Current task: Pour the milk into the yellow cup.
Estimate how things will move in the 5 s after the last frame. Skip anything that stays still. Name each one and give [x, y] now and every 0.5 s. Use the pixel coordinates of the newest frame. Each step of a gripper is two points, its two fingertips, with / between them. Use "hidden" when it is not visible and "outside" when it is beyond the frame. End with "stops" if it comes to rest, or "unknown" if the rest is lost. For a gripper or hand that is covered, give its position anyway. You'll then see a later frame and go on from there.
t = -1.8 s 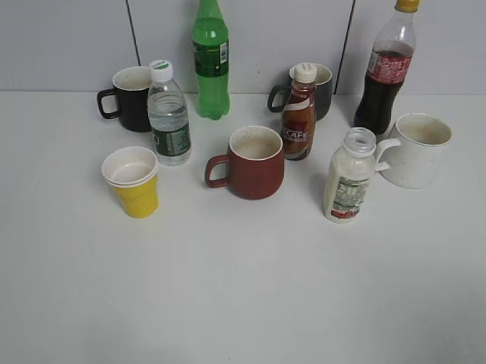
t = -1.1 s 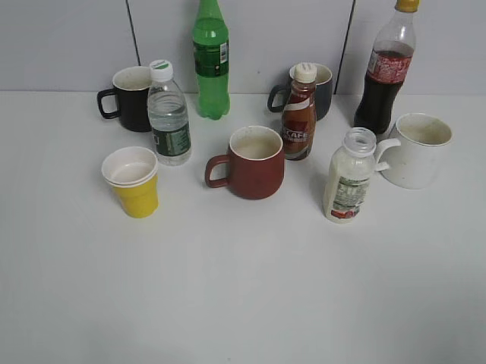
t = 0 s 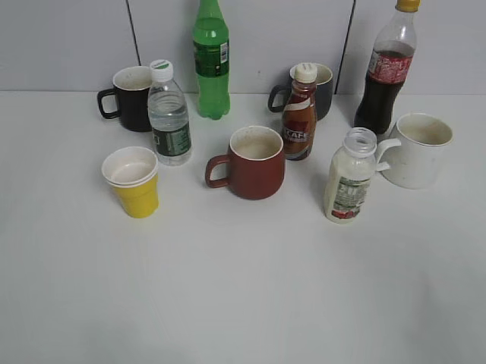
yellow paper cup: [133, 181] [133, 181] [133, 181] [133, 181] [133, 181] [133, 181] [133, 181] [134, 178] [134, 179] [145, 179] [152, 176]
robot's left gripper: outside outside outside/[33, 122] [33, 170]/[63, 177] [65, 211]/[91, 221] [87, 194]/[116, 210] [96, 186]/[125, 202] [99, 180]/[127, 197] [101, 181]/[129, 199] [127, 176]/[152, 197] [145, 175]/[168, 196]
robot's right gripper: outside outside [449, 84]/outside [399, 170]/[432, 160] [370, 197]/[400, 184] [358, 204]/[395, 190] [340, 192]/[375, 177] [351, 190]/[387, 178] [357, 199]/[394, 187] [346, 199]/[381, 185] [347, 199]/[382, 184]

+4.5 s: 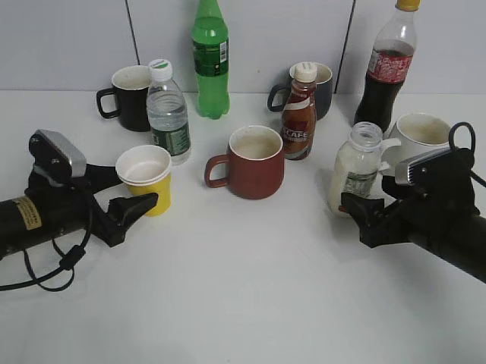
yellow paper cup: [146, 179] [152, 176] stops
robot's left gripper: [128, 176]/[153, 197] [146, 175]/[169, 195] [151, 170]/[173, 190] [165, 178]/[187, 198] [161, 172]/[184, 191] [163, 173]/[181, 188] stops
robot's right gripper: [346, 199]/[381, 185] [347, 199]/[382, 184] [346, 191]/[381, 177] [344, 188]/[379, 173] [344, 187]/[379, 173] [344, 187]/[379, 173] [342, 179]/[377, 164] [332, 171]/[365, 155] [331, 181]/[363, 165] [339, 195]/[371, 180] [365, 188]/[403, 178]

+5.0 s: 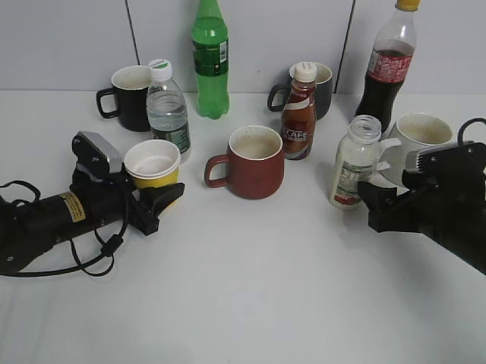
open milk bottle: [355, 164] [356, 164] [356, 162] [357, 161] [362, 159] [364, 158] [364, 158] [357, 160] [352, 163] [358, 162] [364, 162]
robot's right gripper: [365, 188]/[403, 178] [358, 197]/[395, 185] [343, 169]/[379, 157] [341, 168]/[376, 157] [357, 185]/[394, 176] [347, 174]/[383, 163] [344, 164]/[379, 155] [339, 170]/[367, 160] [334, 174]/[362, 162] [345, 182]/[380, 172] [351, 177]/[386, 165]

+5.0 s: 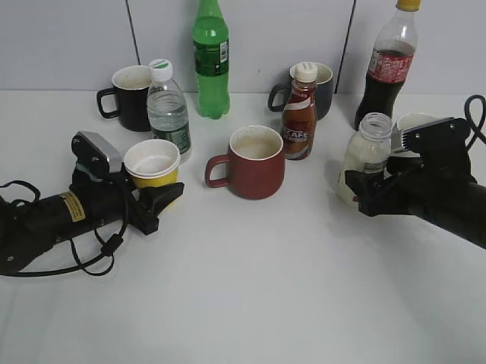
yellow paper cup: [154, 174] [154, 174] [154, 174] [155, 167] [159, 136] [207, 150] [232, 162] [235, 158] [237, 160] stops
open milk bottle: [364, 162] [363, 160] [361, 159] [354, 151] [328, 111] [283, 97] [287, 101] [288, 103] [290, 99] [288, 96] [287, 94]
robot's left gripper: [163, 173]/[180, 187] [163, 173]/[180, 187] [163, 173]/[180, 187] [163, 173]/[180, 187] [175, 137]/[192, 152] [220, 152]/[236, 172] [244, 164]/[260, 186] [247, 160]/[263, 182] [250, 162]/[265, 185] stops
robot's right gripper: [351, 177]/[386, 165] [338, 171]/[371, 161] [334, 167]/[358, 158] [331, 167]/[355, 157] [301, 127]/[325, 109] [268, 116]/[286, 88] [270, 117]/[280, 84] [271, 114]/[276, 79] [276, 110]/[279, 75] [275, 102]/[276, 67] [274, 99]/[274, 64]

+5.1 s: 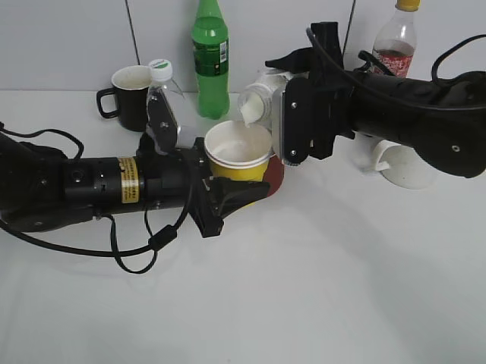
yellow paper cup: [238, 162] [238, 162] [238, 162] [238, 162] [235, 160] [216, 158] [189, 155] [162, 153] [161, 160] [161, 166] [160, 173]
open milk bottle: [286, 93] [286, 93] [286, 93] [288, 91] [289, 88] [302, 97] [322, 115] [342, 133] [341, 137] [340, 140] [339, 144]
robot's left gripper: [251, 164]/[266, 187] [251, 164]/[266, 188] [251, 164]/[266, 188] [251, 164]/[266, 188] [251, 164]/[266, 188] [217, 147]/[233, 166] [186, 145]/[202, 162] [171, 157]/[188, 171] [166, 166]/[184, 178] [169, 174]/[186, 186] [164, 177]/[188, 192]
robot's right gripper: [274, 99]/[274, 63] [275, 98]/[273, 63] [275, 98]/[273, 63] [277, 96]/[276, 61] [274, 96]/[280, 61] [282, 86]/[304, 62] [322, 112]/[349, 99] [315, 146]/[339, 135] [312, 159]/[336, 148] [311, 154]/[335, 144] [311, 154]/[335, 143]

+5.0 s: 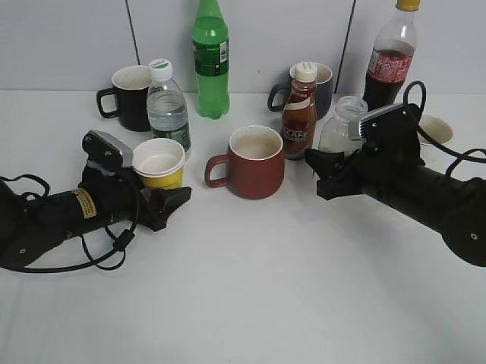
open milk bottle: [339, 144] [340, 156] [340, 160] [340, 164] stops
robot's left gripper: [164, 177]/[188, 192] [157, 179]/[182, 195] [149, 183]/[175, 198] [139, 182]/[166, 197] [105, 177]/[137, 190] [14, 196]/[60, 201] outside outside stops
robot's right gripper: [311, 154]/[335, 143] [315, 166]/[339, 156] [313, 173]/[337, 162] [315, 179]/[347, 165] [338, 186]/[373, 172] [367, 200]/[410, 182] [465, 245]/outside outside outside outside outside

